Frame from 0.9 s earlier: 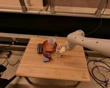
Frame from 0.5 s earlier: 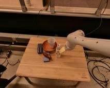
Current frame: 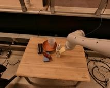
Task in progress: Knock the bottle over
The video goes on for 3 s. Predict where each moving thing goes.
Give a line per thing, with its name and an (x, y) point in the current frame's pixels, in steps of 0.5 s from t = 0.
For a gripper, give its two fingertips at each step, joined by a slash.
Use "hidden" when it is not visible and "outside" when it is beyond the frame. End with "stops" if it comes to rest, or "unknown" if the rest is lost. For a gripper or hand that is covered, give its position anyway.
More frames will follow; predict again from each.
small clear plastic bottle: (58, 51) (58, 51) (58, 51) (58, 51) (59, 51) (62, 49) (67, 47)
robot's right gripper: (60, 52)/(71, 49) (63, 52)/(68, 50) (65, 51)/(66, 51) (59, 57)/(60, 56) (58, 54)/(58, 53) (61, 44)/(61, 44) (72, 39)/(72, 39)

